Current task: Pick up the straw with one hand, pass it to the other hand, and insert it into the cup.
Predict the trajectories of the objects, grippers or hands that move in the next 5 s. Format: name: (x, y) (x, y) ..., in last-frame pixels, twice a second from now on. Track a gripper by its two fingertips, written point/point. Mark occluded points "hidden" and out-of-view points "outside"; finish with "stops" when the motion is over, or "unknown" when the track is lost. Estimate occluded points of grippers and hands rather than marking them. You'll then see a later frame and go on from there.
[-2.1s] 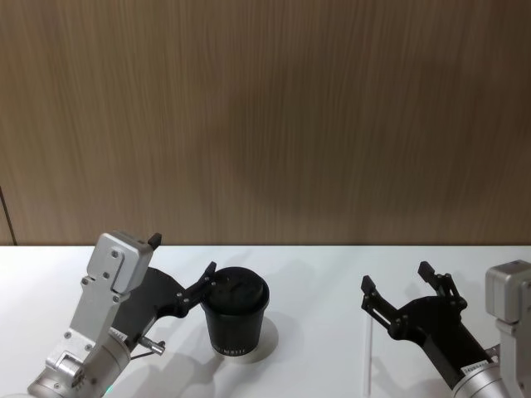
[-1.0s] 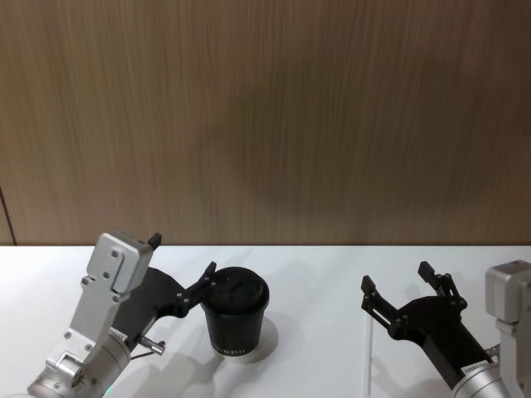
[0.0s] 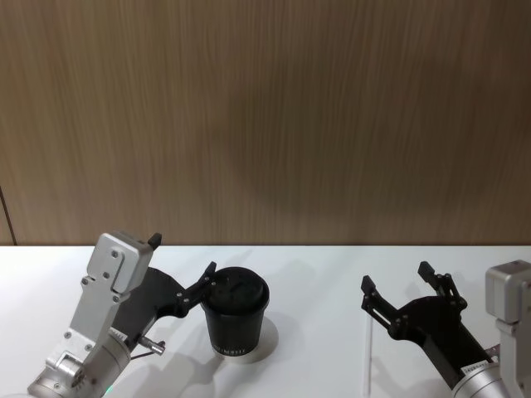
robot's right gripper: (367, 279)/(423, 264) (367, 279)/(423, 264) (369, 282)/(424, 267) (376, 304)/(429, 288) (363, 325)/(413, 307) (352, 334)/(401, 315) (350, 340)/(397, 321) (349, 344)/(396, 325) (352, 346)/(398, 327) (352, 351)/(399, 332) (352, 354)/(398, 335)

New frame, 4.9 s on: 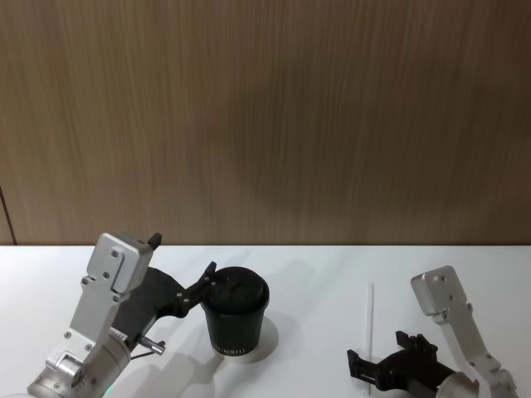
white straw: (368, 339) (366, 337) (365, 335) (361, 333) (358, 324) (367, 288) (373, 240) (375, 198) (368, 165) (320, 149) (280, 144)
robot's right gripper: (352, 354)/(398, 334) (359, 356)/(389, 343) (369, 363)/(381, 358) (374, 364)/(381, 361) (381, 356)/(384, 355) (391, 318)/(392, 318) (399, 275)/(401, 274) (404, 239)/(405, 239) (394, 216)/(395, 216) (350, 202)/(351, 201) (313, 192)/(315, 191)

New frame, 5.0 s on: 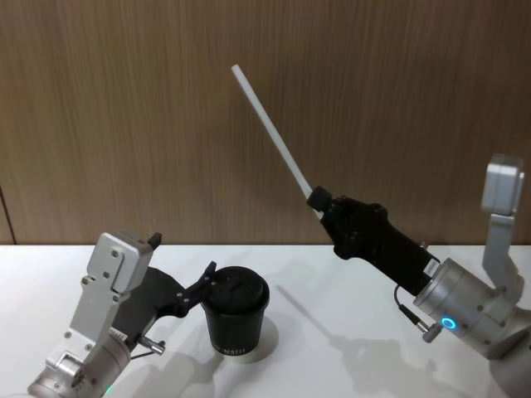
white straw: (280, 144) (270, 143) (259, 143) (248, 146) (237, 149) (234, 150) stops
robot's left gripper: (159, 235)/(212, 264) (159, 235)/(212, 264) (159, 235)/(212, 263) (159, 235)/(212, 263) (165, 235)/(217, 263) (184, 234)/(234, 261) (193, 228)/(238, 252) (182, 211)/(222, 232) (182, 194)/(216, 209) (198, 186)/(228, 195) (214, 176)/(241, 184)
robot's right gripper: (313, 192)/(315, 191) (303, 188)/(304, 188) (294, 192)/(296, 191) (283, 197)/(284, 196) (276, 201)/(277, 200) stops

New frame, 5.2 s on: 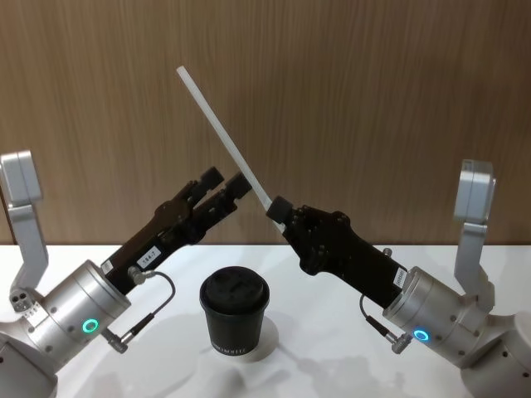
white straw: (232, 150) (232, 150) (232, 150) (232, 150) (229, 153) (223, 157) (217, 159) (222, 171) (224, 181) (216, 181) (206, 181)
robot's left gripper: (218, 168)/(244, 175) (230, 153)/(254, 159) (237, 144)/(258, 149) (238, 141)/(250, 143) (232, 144)/(234, 145) (222, 148)/(223, 148) (216, 151)/(217, 151) (222, 161)/(223, 161) (226, 173)/(227, 174) (216, 170)/(218, 171) (206, 170)/(208, 171)
robot's right gripper: (274, 202)/(275, 201) (274, 202)/(275, 201) (274, 202)/(275, 201) (274, 202)/(275, 201) (274, 202)/(275, 201) (274, 202)/(275, 201) (262, 206)/(277, 192) (256, 213)/(283, 187) stops

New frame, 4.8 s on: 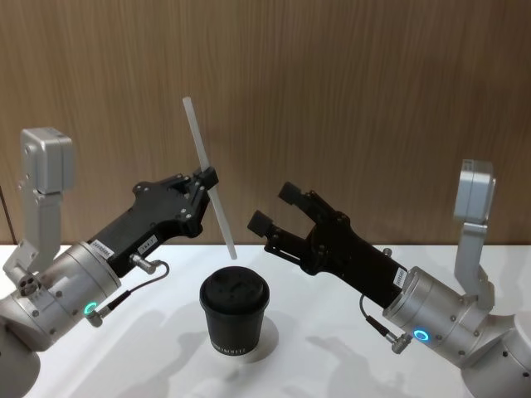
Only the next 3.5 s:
white straw: (209, 178) (203, 186) (204, 195) (206, 198) (209, 202) (212, 219) (214, 243) (216, 268)
robot's left gripper: (209, 168)/(211, 169) (203, 177)/(206, 178) (205, 185)/(207, 186) (206, 188)/(208, 189) (209, 191)/(211, 191) (214, 198)/(216, 199) (213, 200)/(228, 207) (202, 197)/(239, 215)

